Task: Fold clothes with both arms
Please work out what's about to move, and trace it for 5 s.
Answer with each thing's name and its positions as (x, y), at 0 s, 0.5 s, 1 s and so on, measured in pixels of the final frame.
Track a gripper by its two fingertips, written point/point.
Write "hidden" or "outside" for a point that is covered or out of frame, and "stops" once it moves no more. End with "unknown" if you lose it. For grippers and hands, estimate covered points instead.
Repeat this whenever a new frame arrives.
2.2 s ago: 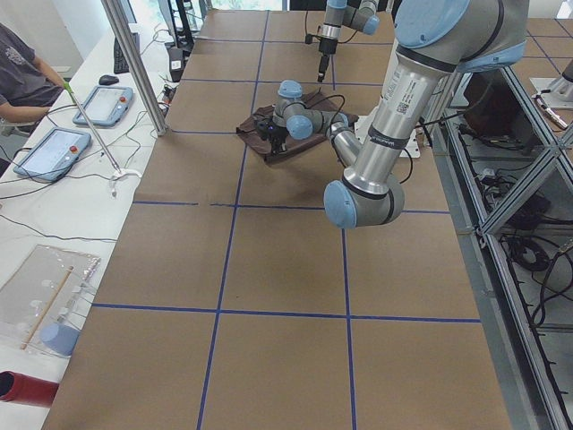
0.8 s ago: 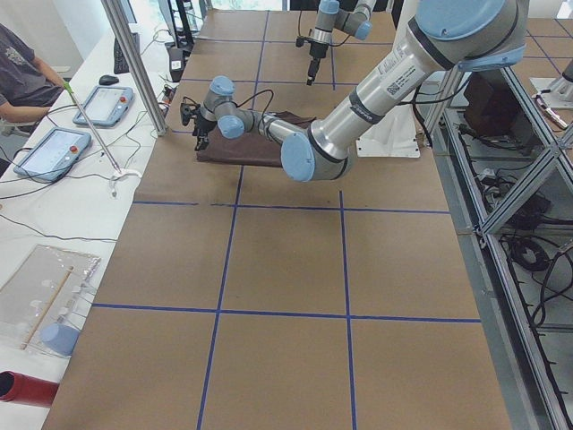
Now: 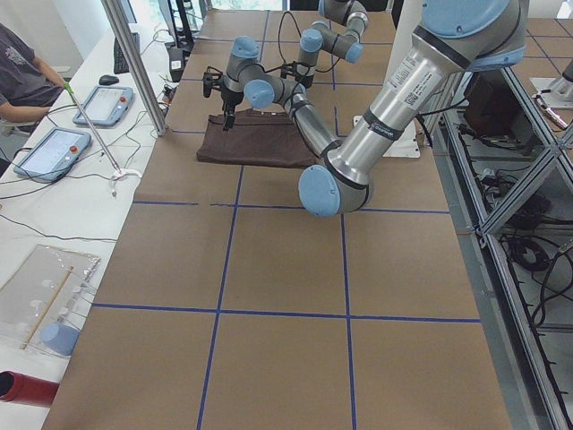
robot's right gripper: (299, 113)/(300, 101) (301, 121)/(300, 106) (304, 124)/(302, 109) (304, 124)/(303, 110) (305, 124)/(304, 109) (305, 123)/(304, 108) (304, 120)/(303, 105) (303, 117)/(302, 101) (296, 111)/(296, 96) (290, 117)/(289, 102) (289, 123)/(288, 107)

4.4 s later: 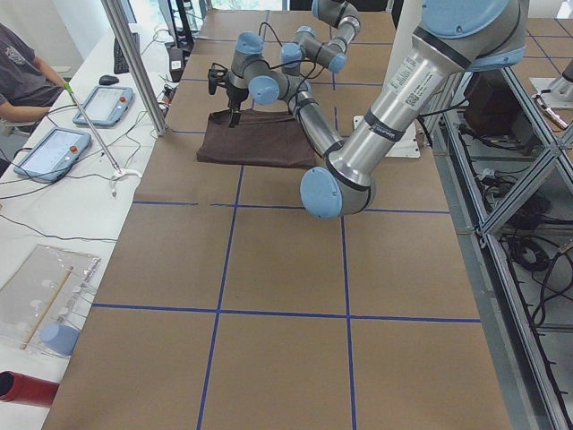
robot's left gripper: (231, 127)/(231, 109) (231, 127)/(231, 109) (231, 126)/(231, 108) (231, 125)/(231, 107) (231, 124)/(231, 105) (234, 121)/(234, 102) (236, 122)/(236, 103) (236, 124)/(235, 105) (236, 124)/(236, 105) (237, 124)/(236, 105) (269, 139)/(264, 121)
robot's right gripper: (291, 115)/(290, 100) (289, 123)/(288, 107) (291, 122)/(290, 107) (289, 120)/(288, 104) (285, 113)/(284, 97) (279, 112)/(279, 97) (260, 119)/(261, 104) (248, 119)/(249, 104) (240, 112)/(241, 97) (233, 108)/(234, 94) (237, 96)/(238, 86)

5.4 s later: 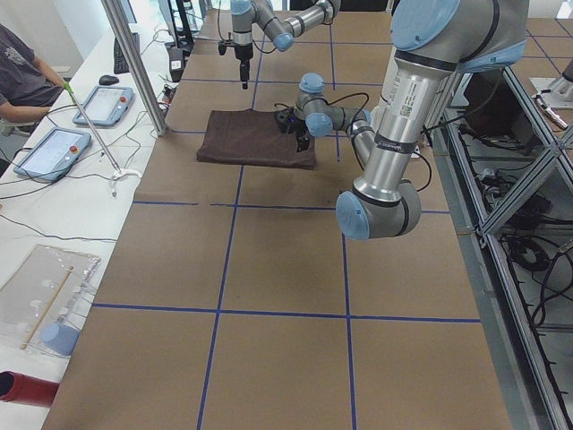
robot's left gripper: (298, 151)/(290, 134) (310, 170)/(302, 155) (311, 172)/(303, 158) (310, 170)/(304, 158) (310, 168)/(305, 158) (311, 170)/(305, 159) (310, 168)/(306, 161) (310, 162)/(310, 161) (313, 157)/(313, 156) stops
robot's right gripper: (246, 90)/(248, 82) (251, 92)/(253, 84) (252, 94)/(255, 86) (252, 94)/(255, 86) (253, 94)/(255, 86) (253, 94)/(255, 86) (253, 93)/(256, 86) (253, 93)/(256, 85) (263, 96)/(268, 89) (288, 111)/(299, 104) (303, 122)/(316, 115)

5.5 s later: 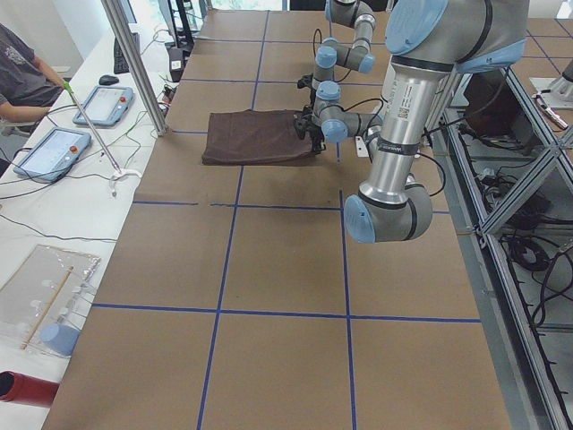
dark brown shirt: (261, 138) (261, 138) (261, 138) (261, 138) (261, 137) (262, 137) (262, 137) (273, 139) (284, 141) (278, 142) (271, 143)
robot's left gripper: (314, 152)/(314, 152) (314, 151)/(314, 151) (314, 151)/(314, 151) (314, 151)/(314, 151) (314, 151)/(313, 151) (314, 151)/(313, 151) (314, 149)/(314, 149) (329, 139)/(329, 139) (342, 133)/(342, 133) (317, 132)/(317, 132) (286, 135)/(286, 134)
robot's right gripper: (308, 126)/(321, 118) (308, 129)/(321, 121) (308, 130)/(321, 122) (307, 130)/(320, 122) (308, 129)/(315, 125) (309, 127)/(310, 126) (308, 126)/(309, 125) (318, 119)/(319, 118) (325, 117)/(325, 116) (296, 110)/(297, 110) (272, 116)/(273, 116)

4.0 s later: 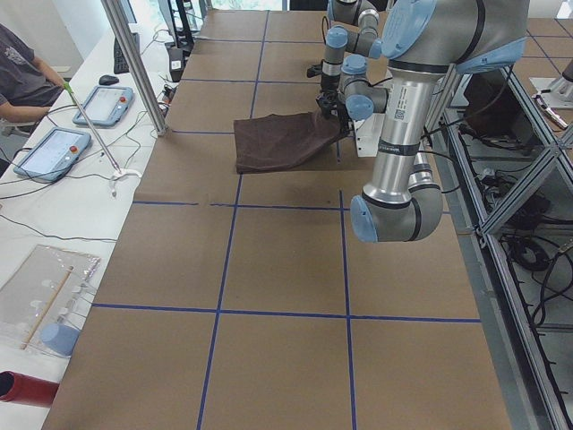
dark brown shirt: (285, 141) (278, 142) (271, 144) (265, 144) (261, 143) (256, 142) stops
robot's left gripper: (342, 133)/(341, 133) (316, 132)/(316, 131) (286, 135)/(285, 135) (278, 140)/(278, 140) (237, 150)/(236, 148) (206, 161)/(200, 144) (202, 168)/(199, 150) (182, 206)/(189, 184) (170, 266)/(192, 244) (196, 292)/(219, 266) (217, 314)/(234, 285)
robot's right gripper: (324, 117)/(325, 116) (295, 110)/(296, 110) (271, 117)/(272, 116) (268, 119)/(269, 119) (236, 123)/(239, 123) (214, 112)/(228, 110) (207, 80)/(221, 75) (228, 28)/(233, 19) (267, 3)/outside (285, 1)/outside (291, 1)/outside

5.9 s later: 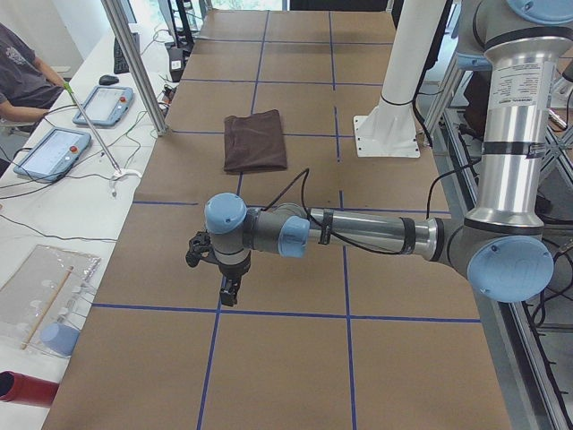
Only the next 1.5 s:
robot's left gripper: (233, 302)/(244, 273) (236, 306)/(247, 276) (244, 315)/(253, 284) (248, 323)/(255, 290)

